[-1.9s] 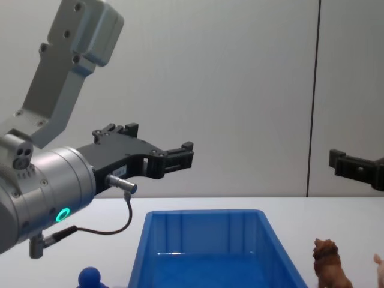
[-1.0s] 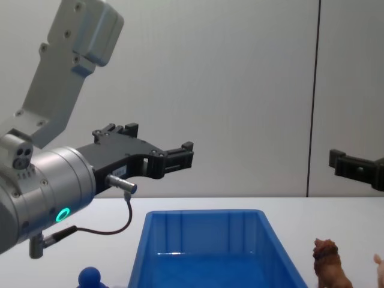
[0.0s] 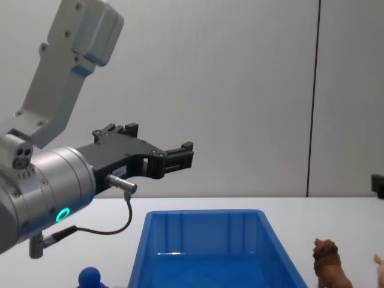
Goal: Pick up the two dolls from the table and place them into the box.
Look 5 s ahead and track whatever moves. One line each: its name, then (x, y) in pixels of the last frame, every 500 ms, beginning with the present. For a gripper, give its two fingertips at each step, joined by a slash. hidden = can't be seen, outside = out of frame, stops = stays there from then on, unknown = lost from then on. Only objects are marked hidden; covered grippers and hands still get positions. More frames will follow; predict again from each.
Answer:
pink toy pig: (382, 274) (382, 274) (382, 274) (382, 274) (380, 273) (380, 271) (370, 231) (304, 190) (253, 227) hidden hidden
right gripper: (377, 182)/(383, 167) outside outside outside (383, 287)/(383, 280) (383, 287)/(383, 280) (368, 242)/(383, 234) (300, 199)/(326, 191) (242, 193)/(273, 182) (227, 200)/(275, 183) (259, 202)/(311, 185)

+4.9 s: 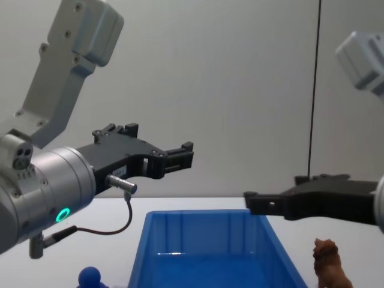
brown toy lion: (331, 269) (331, 269) (331, 269) (331, 269) (331, 269) (334, 266) (322, 233) (265, 188) (221, 246) (219, 251) (218, 255)
right gripper: (250, 199)/(301, 182) (298, 214)/(354, 198) (324, 248)/(382, 230) (320, 281)/(377, 264) (329, 287)/(356, 286) (334, 287)/(359, 283) (320, 255)/(347, 250) (263, 209)/(290, 204) (227, 206)/(266, 197) (258, 203)/(305, 194) (290, 200)/(344, 191)

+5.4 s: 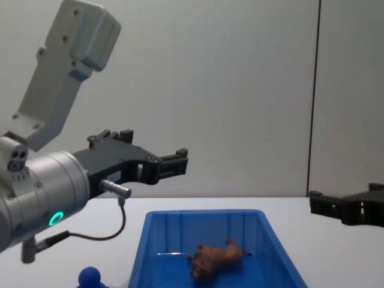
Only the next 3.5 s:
blue toy figure: (91, 282) (91, 282) (91, 282) (91, 282) (92, 282) (97, 270) (113, 229) (158, 198)
left gripper: (182, 155)/(128, 135) (148, 191)/(95, 172) (118, 236)/(66, 219) (108, 264)/(65, 251) (105, 279)/(75, 270) (107, 266)/(87, 260) (121, 221)/(103, 216) (167, 188)/(146, 182)
right gripper: (315, 198)/(374, 189) (322, 198)/(382, 189) (325, 197)/(383, 189) stops

